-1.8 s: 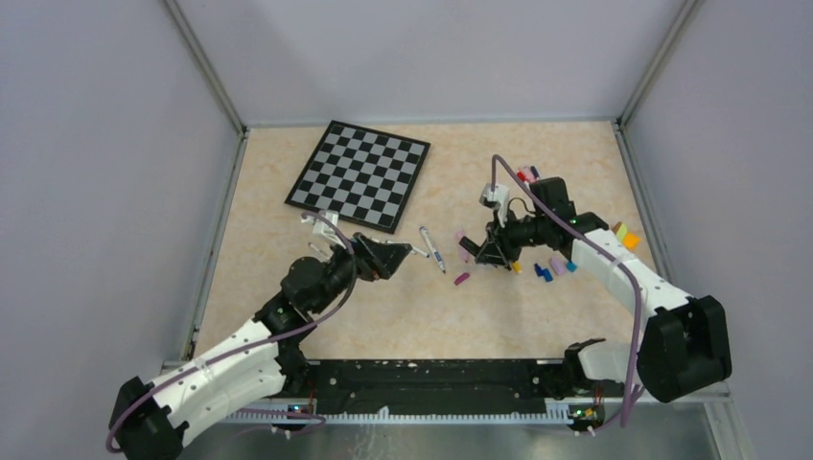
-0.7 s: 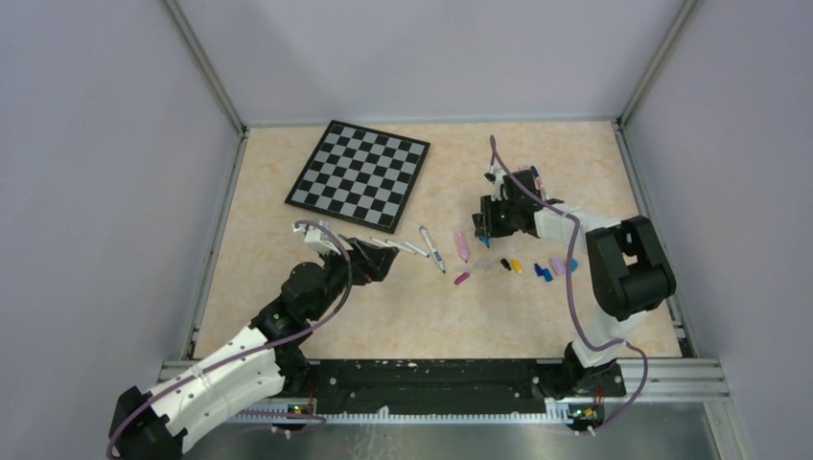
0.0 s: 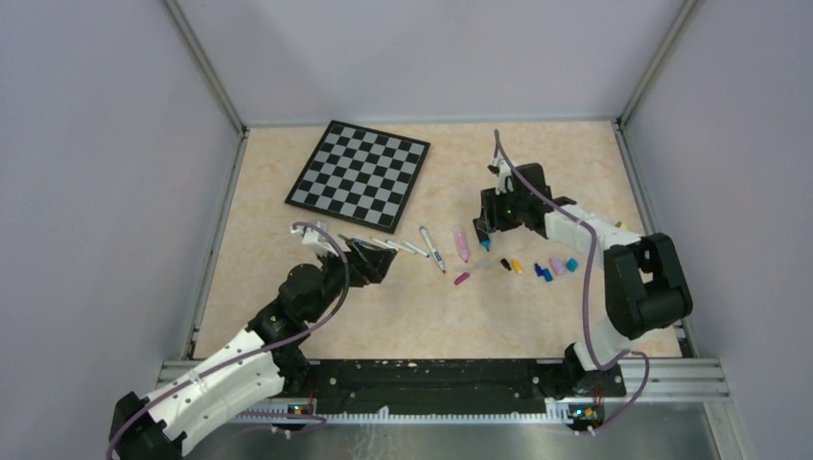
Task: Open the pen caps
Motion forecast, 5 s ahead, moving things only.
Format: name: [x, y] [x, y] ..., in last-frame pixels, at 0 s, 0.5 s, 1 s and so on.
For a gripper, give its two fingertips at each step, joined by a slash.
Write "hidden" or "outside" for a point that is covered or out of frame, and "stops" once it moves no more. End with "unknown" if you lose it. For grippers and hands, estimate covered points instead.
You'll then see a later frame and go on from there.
white pen with blue tip: hidden [542, 189] [542, 189] [542, 189] [545, 188] [546, 187] [542, 187] [527, 189] [498, 207] [487, 217] [483, 221]
dark blue pen cap: hidden [535, 172] [535, 172] [535, 172] [535, 170] [536, 170] [531, 168] [518, 164] [489, 180] [476, 189] [471, 193]
robot's left gripper: [369, 251]/[393, 249] [373, 254]/[397, 253] [378, 258]/[402, 259] [380, 260]/[405, 260] [379, 260]/[404, 259] [379, 258]/[405, 258] [384, 257]/[408, 258] [398, 252]/[415, 257] [435, 226]/[449, 231] [465, 215]/[477, 221] [477, 210]/[484, 213]
robot's right gripper: [480, 224]/[494, 221] [530, 209]/[543, 204] [537, 194]/[546, 190] [545, 192]/[550, 190] [544, 193]/[549, 191] [550, 190]/[551, 190] [551, 186]/[552, 186] [527, 193]/[528, 193] [497, 213]/[497, 213] [487, 221]/[487, 221] [484, 226]/[484, 226]

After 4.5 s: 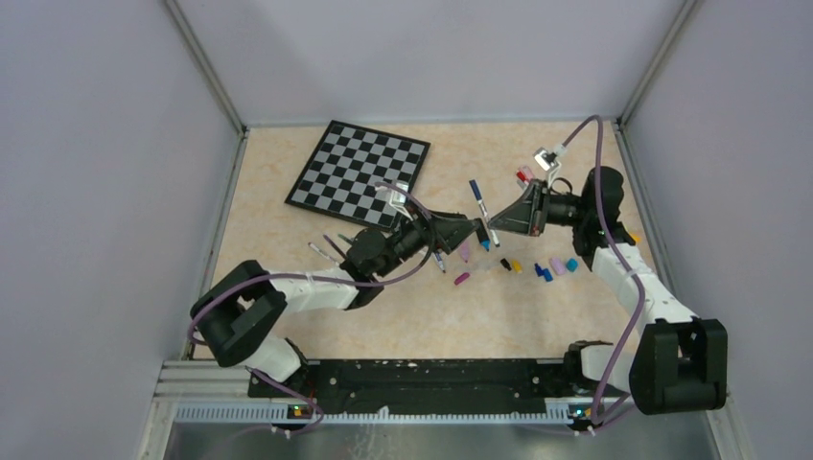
white pen with blue tip: [486, 217] [483, 221] [471, 226] [454, 231] [455, 263] [456, 296] [458, 300] [459, 301] [463, 308] [464, 291] [457, 262]
dark blue pen cap: [475, 189] [471, 193] [461, 197] [446, 202] [459, 237] [472, 272] hidden hidden [489, 296] [489, 291] [480, 276]
robot's left gripper: [466, 215]/[478, 220] [478, 210]/[484, 213] [485, 213]/[485, 213] [457, 222]/[457, 222] [445, 274]/[445, 274] [465, 293]/[465, 293] [470, 297]/[470, 297] [470, 298]/[470, 298] [458, 283]/[463, 284] [425, 260]/[432, 271] [425, 253]/[434, 260]
robot's right gripper: [487, 222]/[487, 221] [484, 226]/[484, 226] [482, 227]/[482, 226] [487, 248]/[490, 232] [503, 261]/[496, 230] [483, 279]/[470, 261] [481, 290]/[471, 280] [476, 286]/[474, 283] [483, 295]/[481, 292] [487, 292]/[487, 289] [474, 281]/[474, 279]

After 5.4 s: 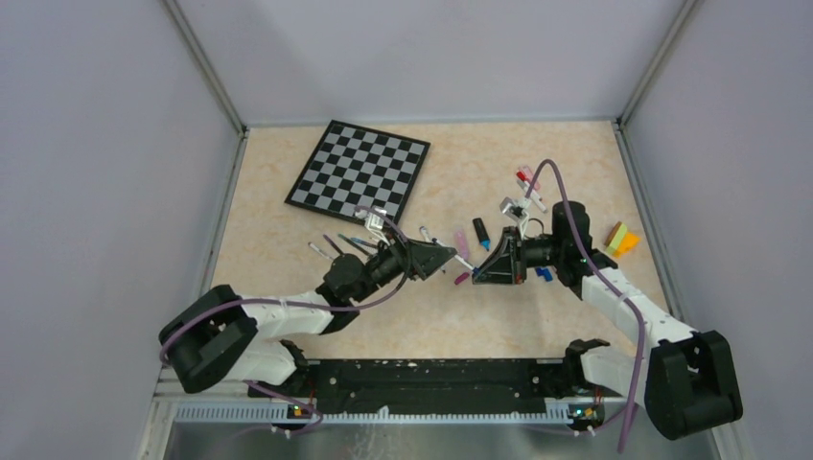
white pen with blue tip: [455, 255] [455, 254] [433, 260] [411, 266] [398, 273] [398, 277] [403, 280] [414, 281] [436, 273] [459, 263] [469, 260]
dark blue pen cap: [476, 272] [476, 272] hidden hidden hidden hidden hidden [586, 264] [586, 264] [586, 264] hidden
robot's left gripper: [447, 245]/[455, 249] [458, 245]/[458, 245] [398, 190]/[398, 190] [398, 238]/[398, 238] [397, 262]/[397, 262] [397, 263]/[397, 263] [401, 270]/[401, 270] [412, 269]/[412, 269] [437, 260]/[437, 260] [463, 252]/[463, 252] [477, 250]/[477, 250]
robot's right gripper: [472, 277]/[472, 275] [471, 278]/[471, 276] [473, 283]/[473, 282] [552, 243]/[555, 242] [585, 254]/[588, 254] [585, 261]/[589, 261] [581, 264]/[589, 264] [582, 246]/[595, 242] [514, 257]/[521, 243] [475, 273]/[474, 258] [468, 271]/[468, 263]

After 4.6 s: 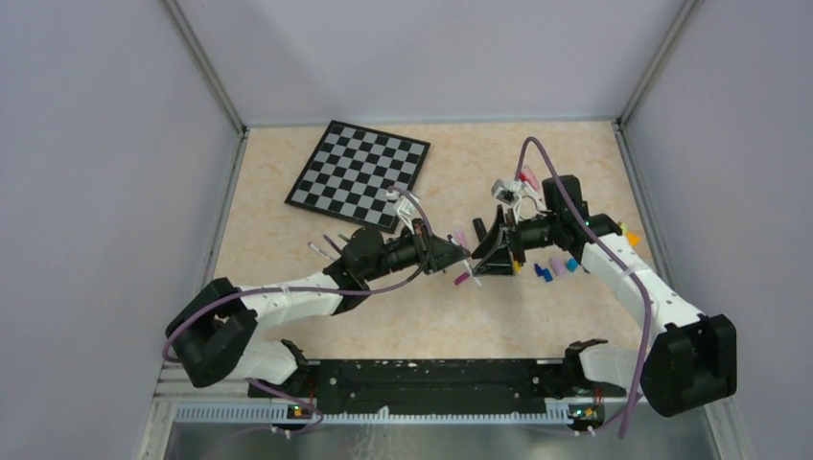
white pen with blue tip: [465, 260] [470, 260] [475, 259] [490, 244] [505, 228] [504, 223] [502, 223] [490, 231] stops
robot's left gripper: [469, 251]/[469, 251] [477, 248]/[477, 248] [465, 235]/[475, 242] [405, 238]/[423, 246] [382, 256]/[403, 260] [378, 257]/[400, 260] stops
robot's right gripper: [471, 271]/[471, 257] [467, 268]/[467, 264] [468, 268]/[468, 267] [495, 242]/[495, 241] [502, 231]/[502, 231] [501, 229]/[502, 229] [499, 230]/[501, 229] [497, 228]/[501, 227] [513, 210]/[521, 207] [539, 191]/[547, 189] [540, 202]/[546, 200]

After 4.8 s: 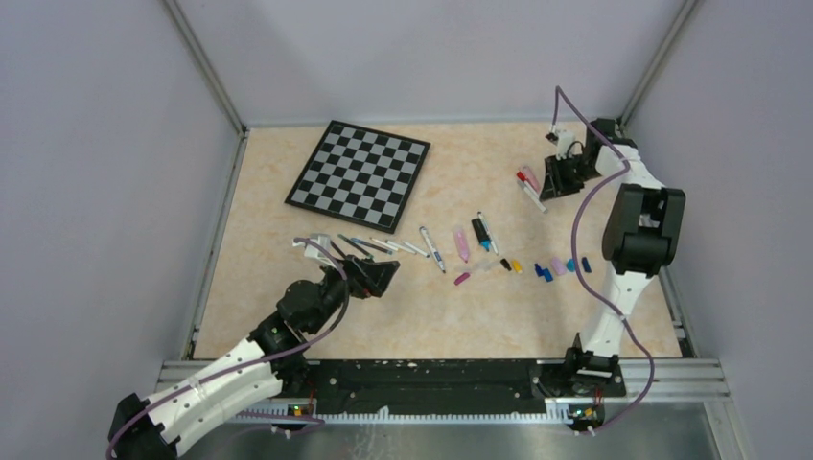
white marker with grey tip: [535, 200] [534, 200] [529, 200] [523, 203] [521, 204] [521, 207] [516, 206] [489, 245] [467, 268] [460, 275] [466, 275]
grey pen cap: [522, 186] [521, 186] [516, 186] [509, 187] [507, 189] [506, 192] [497, 189] [467, 244] [445, 266] hidden hidden
robot's left gripper: [374, 260]/[397, 262] [374, 260]/[397, 262] [374, 260]/[397, 262] [373, 260]/[396, 262] [373, 260]/[396, 262] [373, 260]/[397, 262] [390, 260]/[408, 264] [422, 255]/[433, 251] [440, 273]/[451, 265] [450, 281]/[456, 275] [460, 284]/[460, 284]
robot's right gripper: [540, 200]/[546, 198] [538, 208]/[543, 206] [534, 209]/[538, 207] [526, 213]/[530, 210] [518, 208]/[523, 205] [520, 206]/[521, 205] [517, 200]/[517, 199] [492, 247]/[492, 245] [479, 266]/[479, 265] [476, 270]/[476, 269] [476, 272]/[476, 271]

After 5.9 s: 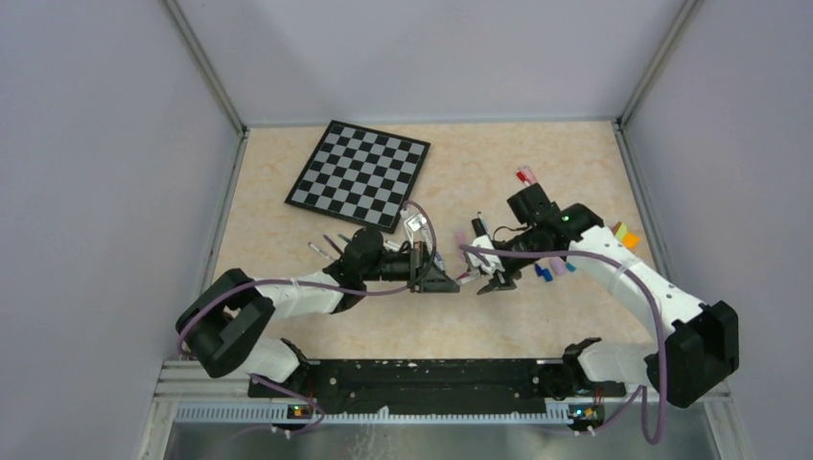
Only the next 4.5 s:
white marker with grey tip: [478, 273] [489, 276] [507, 263] [501, 261] hidden hidden hidden hidden hidden [456, 318]
grey pen cap: [457, 283] [450, 290] [433, 291] [424, 280] [400, 293] hidden hidden hidden hidden [377, 305]
robot's left gripper: [459, 287]/[459, 287] [459, 290]/[459, 290] [435, 296]/[435, 296] [426, 282]/[426, 282] [402, 299]/[402, 299] [377, 305]/[378, 305] [373, 305]/[381, 303] [366, 305]/[377, 302] [354, 275]/[383, 271] [351, 273]/[381, 272]
robot's right gripper: [477, 292]/[468, 273] [470, 283]/[469, 281] [504, 267]/[503, 265] [496, 260]/[496, 258] [467, 325]/[466, 323] [453, 331]/[452, 330] [451, 325]/[446, 318] [456, 330]/[446, 310] [473, 283]/[469, 261] [518, 221]/[531, 208]

